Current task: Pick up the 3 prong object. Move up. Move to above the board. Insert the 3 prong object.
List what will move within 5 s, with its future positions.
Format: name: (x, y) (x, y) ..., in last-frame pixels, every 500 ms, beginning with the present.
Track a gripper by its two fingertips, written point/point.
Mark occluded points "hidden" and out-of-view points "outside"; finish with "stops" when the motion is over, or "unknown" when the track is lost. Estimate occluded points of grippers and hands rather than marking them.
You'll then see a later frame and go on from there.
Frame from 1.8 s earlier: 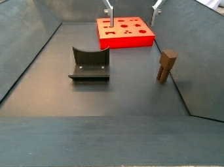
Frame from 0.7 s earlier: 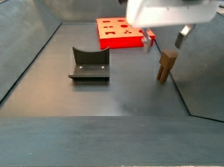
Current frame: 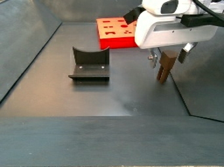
brown three-prong peg: (167, 65) (166, 65) (165, 63) (166, 57) (174, 45) (187, 31) (196, 15) (201, 5) (203, 1) stops
gripper: (154, 66)/(179, 62) (160, 64)/(171, 62) (161, 63)/(172, 61) (161, 57)/(173, 55) (167, 46)/(179, 44) (183, 31)/(195, 30) (193, 9)/(206, 8) outside outside stops

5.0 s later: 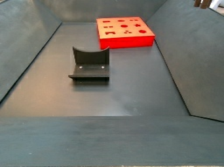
brown three-prong peg: (203, 1) (203, 1) (203, 1) (203, 1) (203, 1) hidden hidden hidden hidden hidden (125, 4)

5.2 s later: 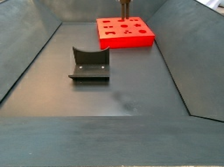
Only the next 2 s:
brown three-prong peg: (125, 6) (127, 9) (131, 12) (129, 15) (128, 17)
gripper: (120, 1)/(130, 0) (122, 5)/(131, 5) (125, 9)/(135, 8) (125, 15)/(134, 15) (123, 16)/(132, 16)

